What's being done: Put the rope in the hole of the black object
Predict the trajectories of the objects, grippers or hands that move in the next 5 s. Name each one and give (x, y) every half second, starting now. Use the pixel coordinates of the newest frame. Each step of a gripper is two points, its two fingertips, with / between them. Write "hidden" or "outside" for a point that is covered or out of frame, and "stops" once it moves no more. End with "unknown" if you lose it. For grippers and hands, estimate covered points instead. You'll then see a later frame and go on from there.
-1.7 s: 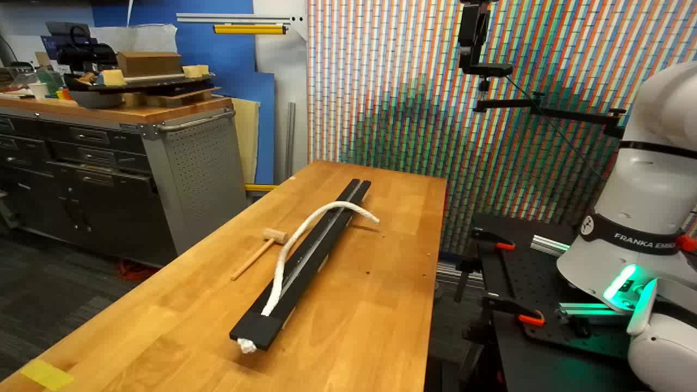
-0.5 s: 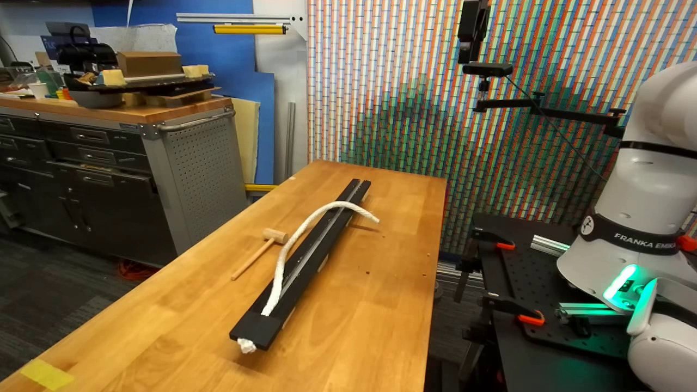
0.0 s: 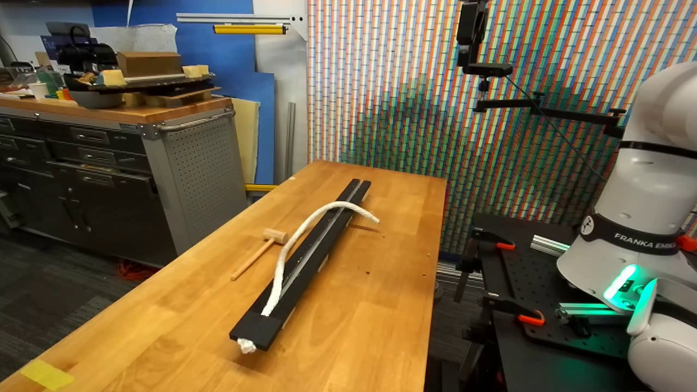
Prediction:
gripper: (470, 63)/(462, 66) (458, 63)/(450, 67) (427, 61)/(416, 63) (393, 75)/(381, 80) (381, 64)/(368, 69) (380, 68)/(368, 73) (366, 89)/(352, 96) (358, 116)/(343, 124) (354, 130)/(339, 138) (355, 144)/(340, 152) (360, 148)/(345, 156)

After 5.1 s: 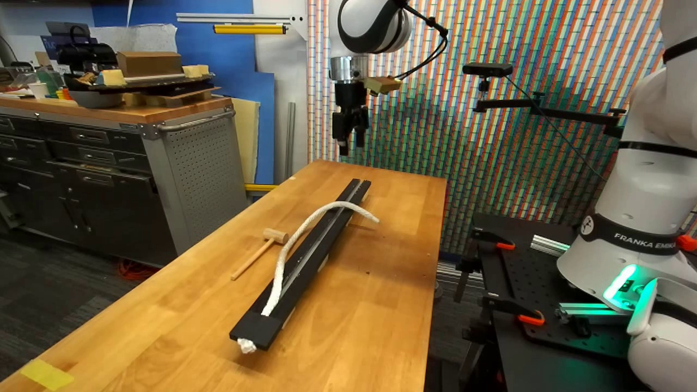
gripper: (360, 147)/(345, 155) (361, 147)/(347, 155) (376, 165)/(362, 175) (376, 183)/(361, 192) (380, 197)/(365, 206) (380, 204)/(368, 216) (376, 207)/(365, 220) (371, 214)/(365, 222) (369, 219)/(368, 220) (373, 213)/(372, 215) (382, 191)/(382, 193)

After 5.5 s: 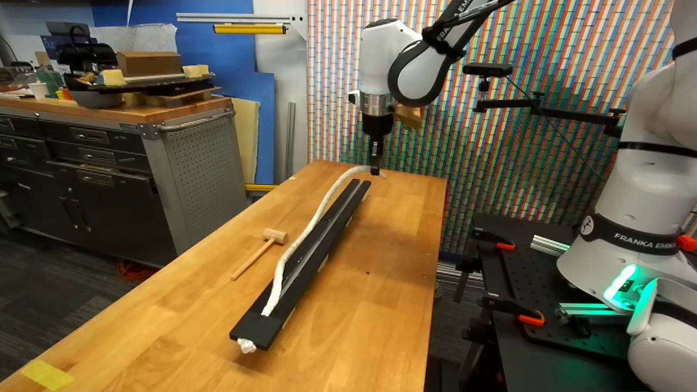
white rope: (303, 236) (302, 231) (308, 235) (310, 241) stops
gripper: (375, 172)/(375, 174) (364, 149)/(364, 151) (370, 148)/(370, 151) (379, 163)/(378, 166) (375, 167)/(374, 170) (383, 175)/(383, 178) (380, 160)/(380, 163) (381, 150)/(381, 152) (381, 150)/(382, 152) (377, 144)/(378, 147) (368, 143)/(370, 145)

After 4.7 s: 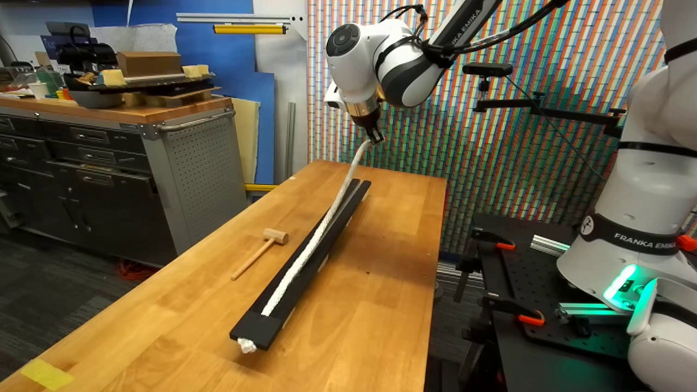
gripper: (372, 139)/(374, 142) (362, 151)/(364, 153) (355, 155)/(357, 156) (353, 160)/(356, 161) (356, 170)/(359, 170) (357, 175)/(360, 175) (356, 179)/(359, 180) (357, 180)/(359, 181) (357, 180)/(359, 180) (357, 180)/(360, 181) (352, 177)/(369, 181)

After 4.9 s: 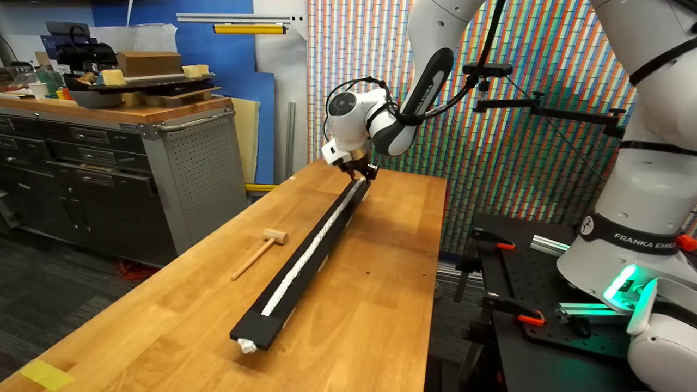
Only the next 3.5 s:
gripper: (353, 177)/(368, 181) (346, 171)/(370, 177) (343, 145)/(366, 154) (359, 119)/(380, 130) (374, 126)/(389, 134) (380, 129)/(388, 132) (373, 136)/(375, 131) (372, 136)/(374, 131)

